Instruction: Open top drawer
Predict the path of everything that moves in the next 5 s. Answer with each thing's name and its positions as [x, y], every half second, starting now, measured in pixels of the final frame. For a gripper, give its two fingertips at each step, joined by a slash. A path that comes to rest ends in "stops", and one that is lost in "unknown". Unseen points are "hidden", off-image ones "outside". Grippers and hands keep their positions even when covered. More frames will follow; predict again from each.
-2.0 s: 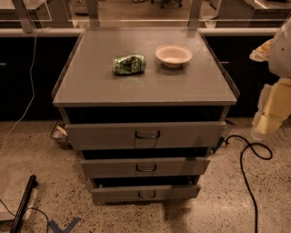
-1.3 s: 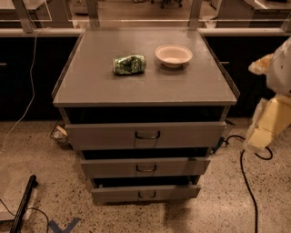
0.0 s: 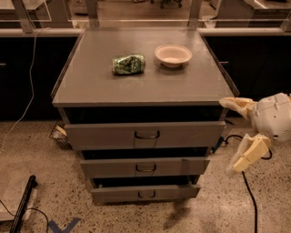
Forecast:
white gripper with yellow fingers: [220, 101]/[231, 171] [221, 102]/[230, 171] [220, 109]/[222, 173] [217, 115]/[212, 175] [209, 115]/[201, 173] [202, 114]/[191, 171] [192, 114]/[181, 169] [189, 118]/[177, 169] [186, 117]/[173, 165] [183, 115]/[169, 162] [181, 115]/[165, 160]

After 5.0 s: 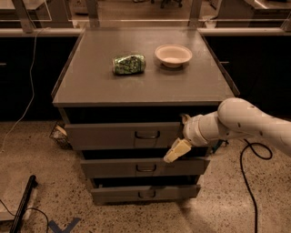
grey drawer with metal handle: [145, 132] [145, 132] [145, 132] [145, 133] [145, 134] [145, 135] [145, 136] [145, 136] [145, 139] stops
white gripper with yellow fingers: [181, 115]/[165, 160] [177, 114]/[162, 158] [175, 114]/[161, 153] [172, 118]/[162, 142] [169, 122]/[163, 135] [168, 122]/[163, 136] [168, 123]/[163, 136] [167, 125]/[164, 137] [166, 130]/[163, 140] stops

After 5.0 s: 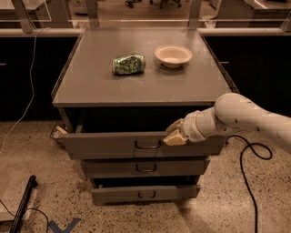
grey drawer with metal handle: [145, 139] [145, 139] [145, 139] [145, 139] [145, 142] [144, 147] [144, 153] stops
white gripper with yellow fingers: [166, 131]/[163, 140] [168, 126]/[163, 144] [176, 114]/[162, 156] [175, 116]/[162, 154] [177, 128]/[169, 153] [182, 141]/[177, 155] [181, 152]/[180, 157] [186, 140]/[177, 170] [190, 132]/[177, 179] [189, 130]/[176, 180] [183, 137]/[173, 173]

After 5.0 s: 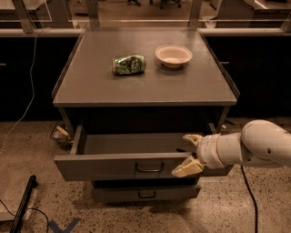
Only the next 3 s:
grey drawer with metal handle: [144, 153] [144, 154] [144, 159] stops
white gripper with yellow fingers: [183, 137]/[173, 173] [180, 148]/[175, 167] [183, 161]/[181, 173] [183, 164]/[181, 175] [183, 163]/[181, 175] [191, 152]/[182, 186] [199, 140]/[184, 198]

